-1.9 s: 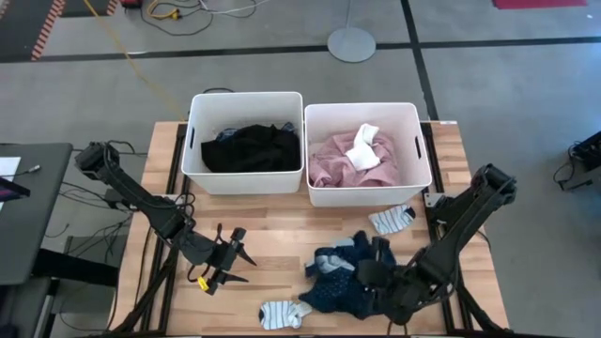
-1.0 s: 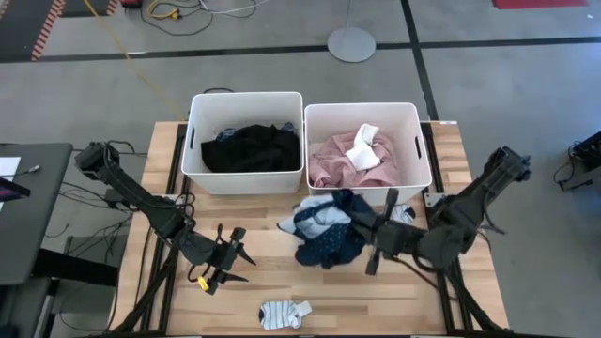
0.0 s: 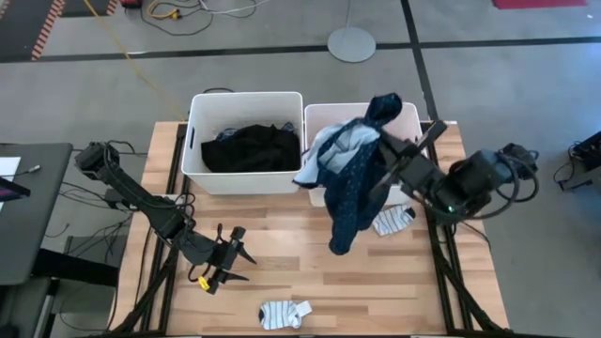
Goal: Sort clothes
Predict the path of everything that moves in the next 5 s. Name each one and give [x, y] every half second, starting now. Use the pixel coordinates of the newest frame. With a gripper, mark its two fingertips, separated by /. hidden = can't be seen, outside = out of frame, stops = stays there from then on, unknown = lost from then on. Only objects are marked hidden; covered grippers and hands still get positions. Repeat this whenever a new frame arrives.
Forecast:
navy dotted shirt: [351, 169] [354, 163] [358, 157] [336, 161] [284, 139] [279, 143] [274, 148] [269, 154] stops
robot's left gripper: [256, 264]/[249, 279] [256, 264]/[249, 279] [256, 264]/[249, 279] [257, 264]/[250, 279] [258, 263]/[251, 278] [259, 260]/[252, 274] [261, 252]/[255, 267] stops
robot's right gripper: [370, 130]/[371, 129] [374, 106]/[375, 106] [375, 106]/[375, 105] [351, 123]/[352, 122] [295, 94]/[295, 93] [261, 85]/[262, 83] [293, 110]/[299, 89] [327, 145]/[334, 129] [327, 174]/[332, 159] [330, 176]/[332, 171] [326, 142]/[327, 142]

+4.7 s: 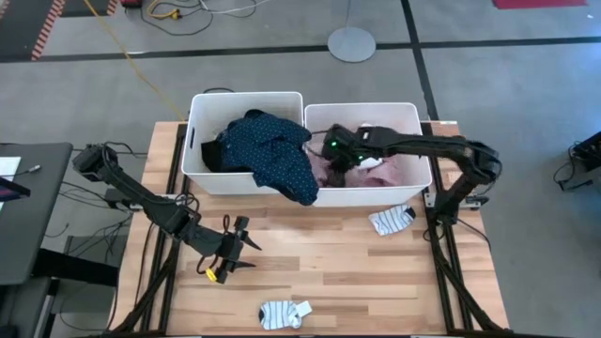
pink shirt: [354, 163] [341, 158] [326, 153] [307, 155] [307, 162] [291, 150] [260, 124] [252, 125] [258, 132] [264, 140] [239, 144]
white sock: [365, 148] [373, 145] [380, 146] [381, 158] stops
robot's left gripper: [261, 250]/[256, 265] [264, 246]/[259, 261] [274, 208]/[276, 231] [282, 145]/[292, 176] [322, 166]/[319, 190] [292, 136]/[292, 136] [214, 79]/[214, 80] [223, 104]/[223, 105] [239, 118]/[241, 127] [234, 120]/[238, 140] [215, 138]/[216, 160]
robot's right gripper: [329, 170]/[329, 169] [331, 126]/[331, 126] [314, 106]/[314, 106] [298, 123]/[298, 123] [281, 151]/[281, 151] [307, 170]/[305, 165] [317, 171]/[316, 152] [300, 180]/[299, 163] [297, 178]/[298, 163] [293, 165]/[293, 164] [277, 126]/[277, 126]

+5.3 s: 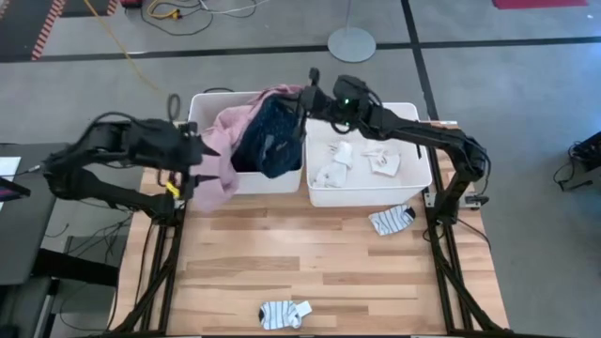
robot's left gripper: [219, 153]/[218, 174] [217, 157]/[220, 176] [218, 153]/[220, 173] [229, 150]/[229, 150] [243, 120]/[243, 120] [249, 137]/[249, 137] [242, 118]/[244, 124] [220, 121]/[223, 134] [216, 164]/[215, 177] [228, 188]/[224, 201] [234, 223]/[225, 236]
robot's right gripper: [275, 99]/[275, 99] [260, 126]/[261, 120] [264, 142]/[269, 124] [282, 157]/[283, 134] [302, 190]/[299, 165] [310, 223]/[305, 199] [316, 227]/[312, 203] [342, 223]/[343, 201] [368, 232]/[373, 212] [383, 244]/[391, 227] [377, 240]/[388, 226]

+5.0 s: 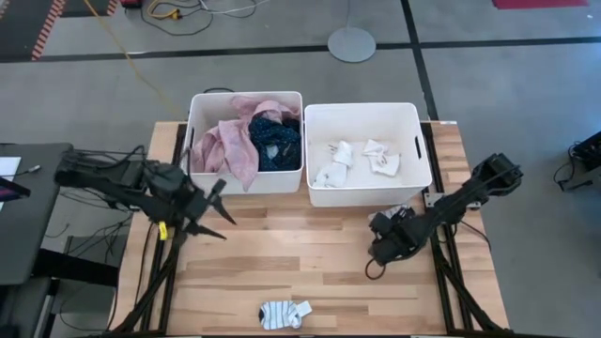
striped sock: [392, 220] [387, 218] [340, 222] [360, 161] [373, 127] [371, 138] [358, 173] stops
robot's left gripper: [234, 223]/[225, 236] [247, 249]/[237, 261] [256, 257]/[248, 269] [256, 264]/[249, 275] [244, 282]/[235, 293] [244, 280]/[236, 292] [244, 281]/[235, 293] [244, 280]/[236, 292] [244, 279]/[236, 291] [245, 277]/[238, 290] [246, 275]/[240, 288]
robot's right gripper: [377, 240]/[388, 226] [380, 230]/[381, 229] [348, 223]/[348, 223] [355, 154]/[355, 154] [374, 135]/[374, 135] [375, 140]/[376, 138] [371, 145]/[381, 135] [352, 194]/[357, 177] [328, 282]/[324, 261] [303, 322]/[297, 303] [296, 325]/[288, 309]

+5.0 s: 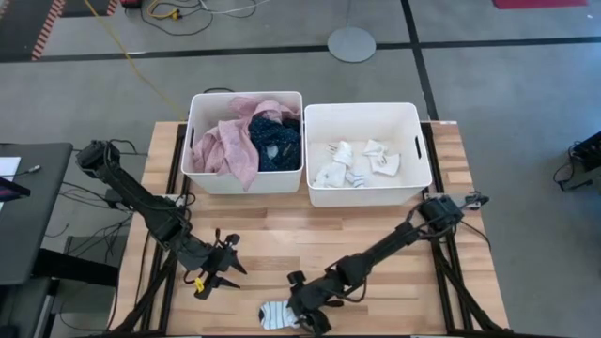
striped sock with tag: [283, 315] [283, 315] [282, 309] [288, 269] [324, 184] [340, 174] [355, 164] [365, 158] [366, 160] [368, 165] [369, 167]
robot's left gripper: [246, 275]/[240, 288] [248, 271]/[243, 284] [248, 269]/[243, 282] [249, 267]/[244, 280] [250, 265]/[246, 278] [251, 264]/[246, 277] [253, 258]/[249, 271] [255, 253]/[252, 267] stops
robot's right gripper: [296, 325]/[288, 309] [295, 321]/[290, 313] [293, 312]/[293, 312] [295, 274]/[295, 274] [329, 194]/[329, 194] [362, 128]/[362, 128] [365, 131]/[366, 131] [367, 150]/[368, 150] [371, 145]/[371, 144] [368, 148]/[374, 141] [365, 151]/[375, 139]

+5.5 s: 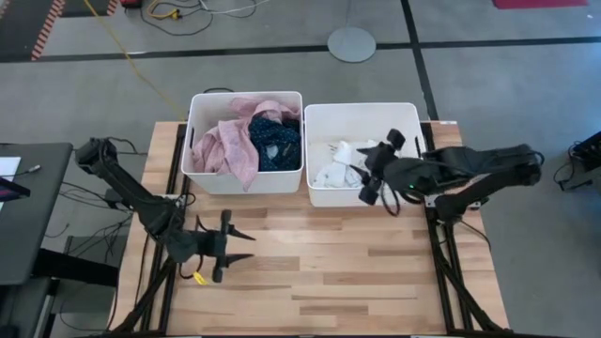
striped sock: [358, 173] [358, 173] [358, 173] [358, 173] [358, 173] [357, 167] [355, 160] [358, 153] [359, 154] [356, 161] [356, 161]
striped sock with tag: [370, 169] [370, 169] [370, 169] [370, 169] [370, 169] [369, 162] [368, 153] [371, 148] [371, 149] [369, 156] [369, 156]
white sock: [381, 159] [381, 159] [381, 159] [381, 159] [381, 159] [380, 152] [379, 147] stops
white plastic bin: [366, 154] [366, 154] [366, 154] [366, 154] [366, 154] [365, 148] [363, 141] stops
robot's left gripper: [256, 243]/[254, 257] [239, 222]/[240, 237] [226, 211]/[227, 225] [223, 216]/[223, 230] [223, 217]/[223, 230] [223, 216]/[222, 229] [226, 226]/[223, 239] [236, 216]/[233, 229] [240, 210]/[238, 222] stops
robot's right gripper: [349, 164]/[357, 149] [363, 185]/[369, 170] [372, 213]/[377, 198] [365, 233]/[369, 219] [358, 236]/[361, 224] [357, 218]/[359, 206] [344, 213]/[342, 201] [332, 206]/[331, 197] [337, 205]/[335, 196] [357, 218]/[355, 210] [361, 216]/[359, 208]

